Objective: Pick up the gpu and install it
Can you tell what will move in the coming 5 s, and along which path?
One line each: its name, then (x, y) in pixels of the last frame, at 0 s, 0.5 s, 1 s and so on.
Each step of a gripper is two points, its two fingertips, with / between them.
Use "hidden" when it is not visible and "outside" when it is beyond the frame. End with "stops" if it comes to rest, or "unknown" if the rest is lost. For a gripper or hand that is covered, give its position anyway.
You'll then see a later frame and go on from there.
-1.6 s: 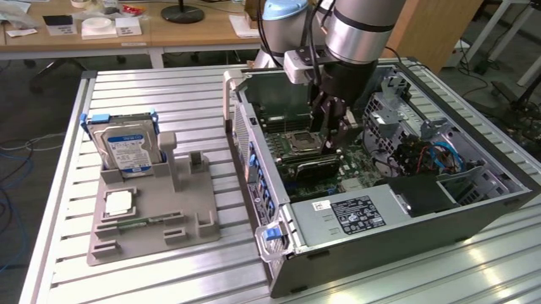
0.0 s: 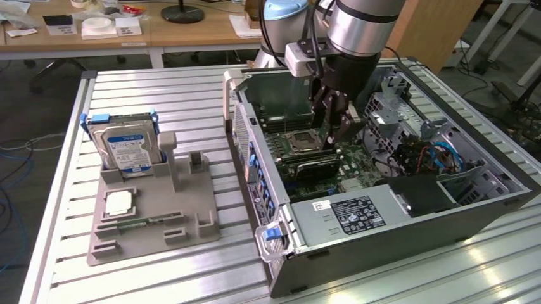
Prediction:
gripper: (315, 128)/(326, 148) (315, 128)/(326, 148) (315, 128)/(325, 148) (316, 133)/(323, 144) (318, 136)/(321, 142) (320, 138)/(320, 139) stops

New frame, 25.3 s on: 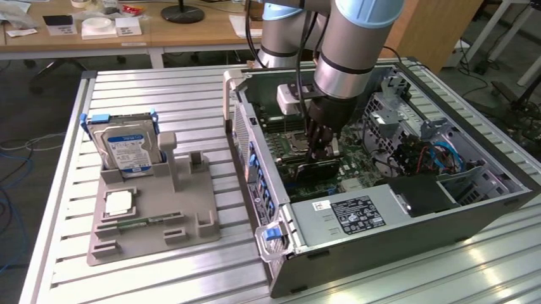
gripper: (311, 161)/(311, 161) (311, 161)/(311, 161) (311, 161)/(311, 161) (311, 161)/(311, 161) (311, 161)/(311, 161) (311, 161)/(311, 161) (311, 158)/(312, 159) (312, 156)/(312, 156) (313, 153)/(313, 154) (314, 149)/(315, 149) (316, 144)/(316, 145)

